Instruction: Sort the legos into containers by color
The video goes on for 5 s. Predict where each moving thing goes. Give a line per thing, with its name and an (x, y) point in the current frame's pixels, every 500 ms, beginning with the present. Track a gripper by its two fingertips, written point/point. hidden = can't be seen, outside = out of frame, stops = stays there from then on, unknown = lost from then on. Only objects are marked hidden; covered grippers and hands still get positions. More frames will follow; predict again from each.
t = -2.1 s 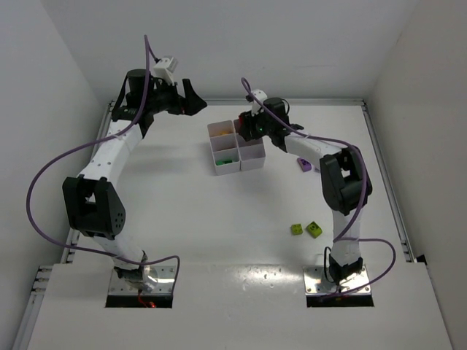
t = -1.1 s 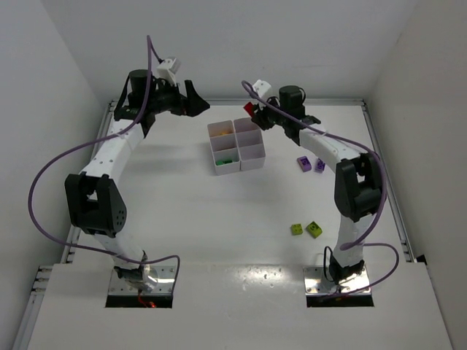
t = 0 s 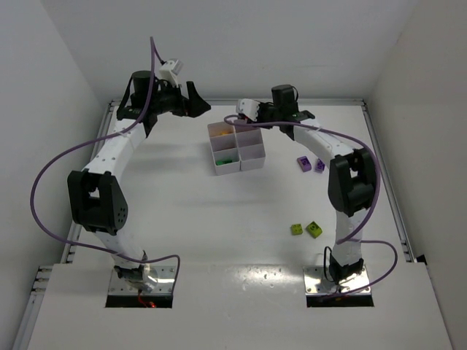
red lego brick: (247, 119) (246, 124) hidden hidden hidden hidden hidden hidden hidden (250, 131) (250, 131)
small purple lego brick: (320, 166) (320, 166) (320, 166) (321, 165) (321, 163) (321, 163) (325, 162) (334, 165) (344, 164) (350, 166) (356, 168)
robot's left gripper: (193, 103)/(210, 107) (193, 103)/(210, 106) (193, 104)/(210, 108) (209, 114)/(226, 119) (254, 124)/(271, 132) (267, 128)/(284, 139) (267, 130)/(285, 141) (277, 143)/(295, 151) (305, 155)/(317, 170) (302, 158)/(309, 177) (304, 154)/(313, 172)
robot's right gripper: (255, 119)/(256, 112) (253, 125)/(254, 117) (251, 134)/(252, 121) (268, 115)/(277, 102) (314, 156)/(327, 155) (318, 160)/(330, 162) (318, 162)/(329, 165) (330, 166)/(337, 168) (340, 162)/(348, 164) (346, 161)/(354, 164) (353, 164)/(361, 167)

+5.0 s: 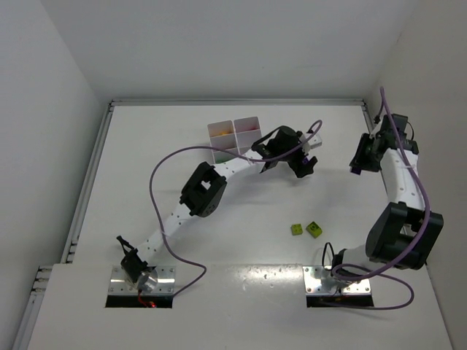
small purple lego brick: (356, 168) (358, 169) (360, 170) (363, 170) (362, 171) (360, 171) (360, 171) (361, 170) (363, 169) (329, 163) (282, 137)
rounded purple lego brick: (304, 164) (304, 164) (304, 164) (305, 162) (303, 164) (302, 165) hidden hidden hidden (277, 119) (245, 127)
robot's left gripper: (304, 154)/(313, 172) (305, 154)/(312, 166) (301, 152)/(310, 169) (304, 157)/(307, 164) (296, 170)/(296, 170) (301, 140)/(309, 157) (297, 155)/(311, 164) (297, 161)/(312, 166) (299, 162)/(305, 164) (286, 138)/(291, 140) (238, 135)/(242, 137)
robot's right gripper: (353, 164)/(361, 167) (355, 165)/(363, 168) (358, 166)/(366, 169) (360, 166)/(367, 169) (359, 167)/(367, 171) (357, 167)/(364, 170) (356, 166)/(364, 170) (360, 164)/(368, 167) (362, 164)/(370, 168) (325, 161)/(332, 163) (278, 132)/(284, 130)

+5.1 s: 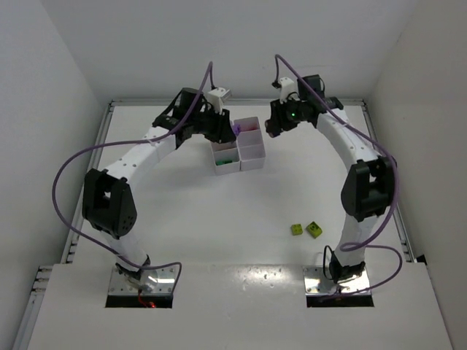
small purple lego brick: (271, 131) (259, 134) (251, 136) (250, 136) hidden hidden hidden hidden (250, 144) stops
rounded purple lego brick: (236, 130) (221, 127) (211, 125) (211, 124) (221, 125) (240, 129) (258, 132) (257, 139) (255, 144) stops
robot's left gripper: (230, 135)/(235, 137) (206, 129)/(211, 130) (207, 131)/(212, 131) (207, 130)/(212, 131) (208, 129)/(212, 130) (236, 133)/(240, 134) (256, 137)/(260, 139) (245, 138)/(249, 142) (240, 135)/(251, 145) (235, 126)/(247, 138) (227, 132)/(241, 141)
robot's right gripper: (268, 130)/(274, 127) (249, 139)/(254, 135) (252, 136)/(255, 130) (253, 139)/(255, 132) (250, 140)/(255, 128) (265, 121)/(278, 110) (313, 125)/(330, 124) (311, 127)/(328, 126) (307, 136)/(322, 132) (321, 221)/(329, 207) (313, 240)/(319, 223)

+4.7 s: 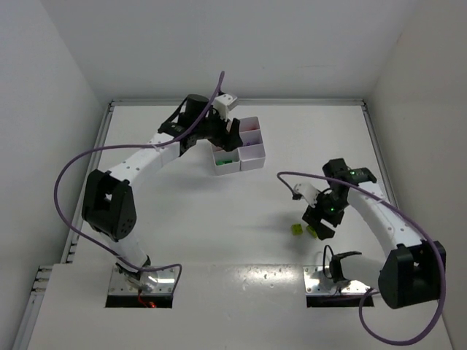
small lime lego brick: (296, 229) (296, 229) (296, 229) (296, 229) (296, 229) (296, 229) (296, 229) (296, 229) (296, 229) (298, 230) (259, 149)
robot's left gripper: (229, 134)/(242, 143) (224, 130)/(239, 140) (221, 129)/(236, 138) (219, 127)/(234, 136) (224, 138)/(237, 149) (258, 173)/(264, 187) (275, 210)/(278, 226) (287, 219)/(288, 236) (298, 225)/(298, 239) (299, 226)/(300, 233) (264, 155)/(268, 160)
robot's right gripper: (320, 238)/(326, 221) (310, 238)/(318, 223) (309, 233)/(319, 219) (318, 236)/(324, 227) (301, 203)/(307, 197) (325, 157)/(333, 157) (338, 151)/(346, 152) (343, 151)/(351, 153) (345, 148)/(354, 149) (347, 148)/(355, 150) (315, 150)/(323, 150)

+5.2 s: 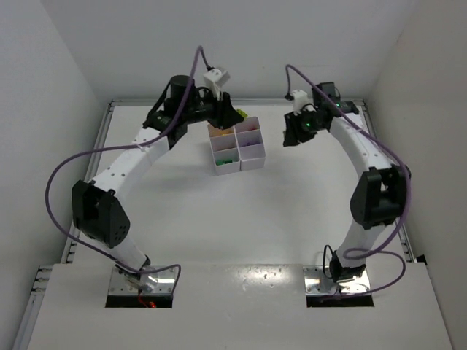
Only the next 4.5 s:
small lime lego brick: (242, 114) (222, 120) (206, 126) (207, 128) (226, 135) (255, 146) (254, 148) (254, 150) (256, 154) (257, 155)
robot's left gripper: (237, 114)/(243, 118) (205, 125)/(211, 125) (201, 124)/(207, 124) (200, 127)/(206, 127) (222, 131)/(228, 133) (256, 148)/(262, 151) (251, 143)/(258, 146) (251, 144)/(258, 148) (247, 144)/(260, 150) (189, 114)/(211, 117)
robot's right gripper: (285, 144)/(292, 141) (262, 147)/(265, 141) (257, 153)/(259, 146) (257, 157)/(259, 148) (259, 143)/(269, 128) (308, 122)/(327, 117) (311, 126)/(330, 122) (309, 127)/(329, 123) (309, 127)/(328, 123) (304, 132)/(320, 133)

